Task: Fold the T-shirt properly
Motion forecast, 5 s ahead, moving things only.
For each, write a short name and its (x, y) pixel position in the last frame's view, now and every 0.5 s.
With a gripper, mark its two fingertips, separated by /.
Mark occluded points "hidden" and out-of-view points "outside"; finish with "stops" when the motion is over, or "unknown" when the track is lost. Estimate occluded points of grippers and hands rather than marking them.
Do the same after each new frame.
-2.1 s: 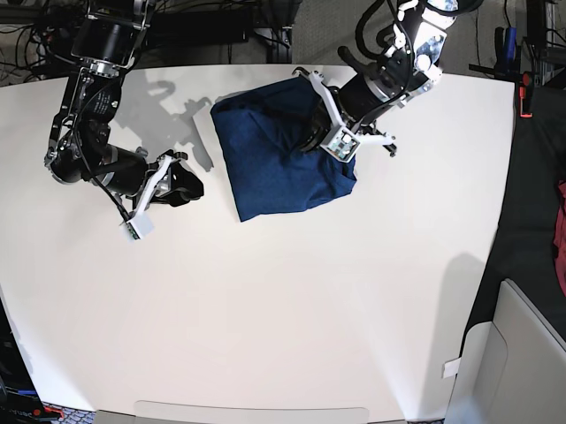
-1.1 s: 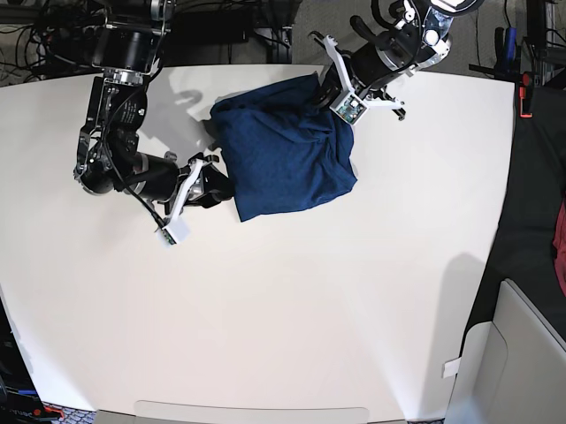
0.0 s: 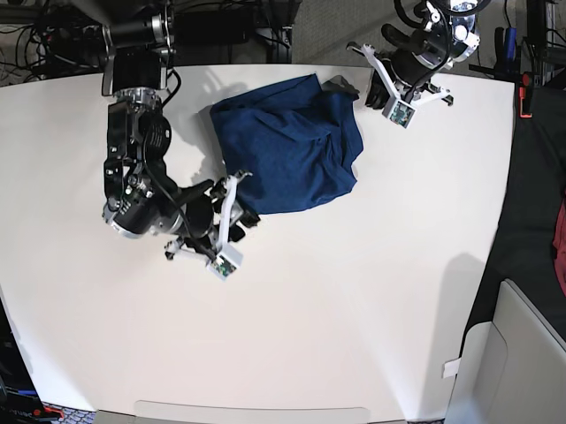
navy blue T-shirt: (285, 146) (285, 146) (286, 145) (287, 144) (288, 143) (289, 142) (292, 141) (299, 140) (270, 179) (222, 188) (207, 188)
robot's left gripper: (373, 104)/(370, 103) (388, 126)/(385, 125) (410, 144)/(407, 144) (405, 150)/(402, 150) (402, 152)/(399, 151) (401, 151)/(398, 151) (401, 148)/(399, 147) (432, 151)/(429, 151) stops
robot's right gripper: (254, 212)/(242, 224) (323, 159)/(317, 174) (333, 119)/(329, 134) (308, 148)/(303, 162) (283, 131)/(279, 146) (304, 149)/(299, 164) (317, 156)/(312, 172) (325, 146)/(321, 161) (281, 191)/(273, 203) (191, 223)/(181, 235) (173, 209)/(164, 224)

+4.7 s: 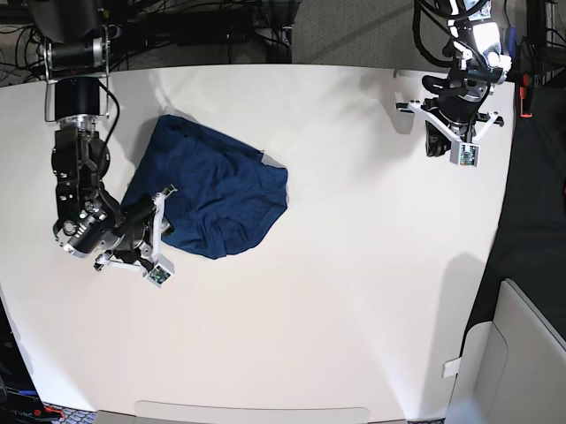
navy blue T-shirt: (207, 188) (207, 188) (218, 192) (230, 196) (226, 196) (220, 194) (219, 193) (219, 193) (225, 196) (250, 217) (260, 226)
robot's left gripper: (433, 150)/(430, 150) (429, 151)/(426, 151) (422, 155)/(420, 155) (424, 154)/(421, 154) (430, 151)/(427, 151) (404, 159)/(402, 159) (399, 159)/(396, 159) (400, 159)/(397, 158) (400, 158)/(397, 157) (411, 155)/(408, 155) (419, 157)/(416, 156)
robot's right gripper: (169, 223)/(158, 235) (143, 179)/(135, 194) (161, 146)/(154, 160) (237, 148)/(230, 162) (219, 158)/(211, 172) (160, 169)/(150, 182) (167, 112)/(160, 127) (156, 129)/(150, 144) (167, 142)/(161, 157) (201, 159)/(196, 174) (265, 159)/(259, 174)

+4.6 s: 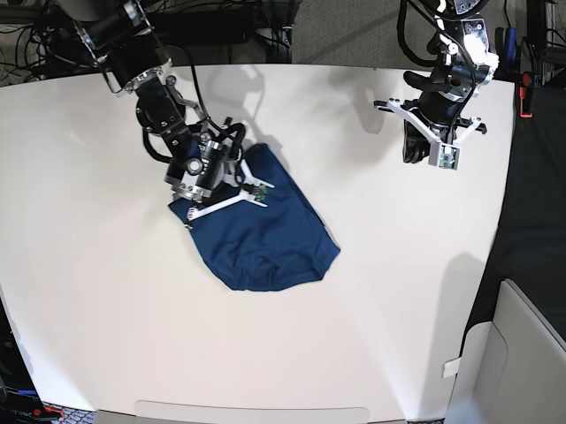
navy blue T-shirt: (256, 223) (262, 227) (267, 232) (271, 236) (271, 236) (271, 236) (250, 241) (205, 250) (183, 252) stops
robot's left gripper: (411, 157)/(408, 156) (419, 157)/(416, 156) (427, 157)/(424, 156) (425, 156)/(423, 156) (425, 156)/(423, 156) (420, 155)/(417, 155) (421, 150)/(418, 150) (420, 145)/(417, 145) (420, 144)/(418, 144) stops
robot's right gripper: (218, 161)/(212, 176) (272, 158)/(266, 172) (263, 157)/(256, 173) (313, 164)/(304, 178) (309, 209)/(304, 216) (337, 217)/(332, 222) (322, 211)/(318, 215) (250, 234)/(245, 237) (198, 246)/(193, 249) (207, 294)/(201, 298) (123, 250)/(117, 254)

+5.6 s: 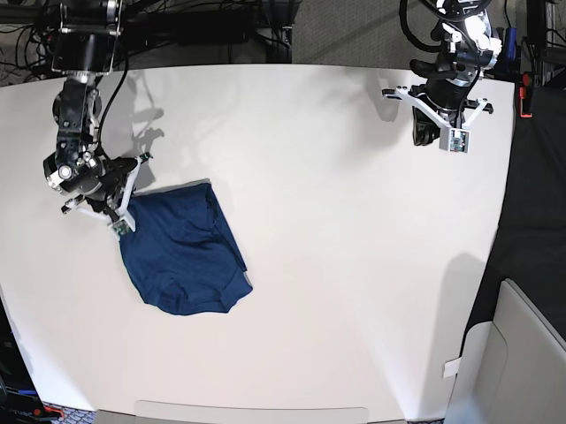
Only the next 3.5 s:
robot's left gripper: (420, 139)/(418, 139) (420, 138)/(417, 137) (420, 88)/(417, 87) (430, 39)/(429, 39) outside outside outside outside
robot's right gripper: (128, 184)/(122, 187) (120, 197)/(114, 201) (48, 129)/(42, 131) (43, 33)/(37, 34) outside outside outside (219, 14)/(216, 14)

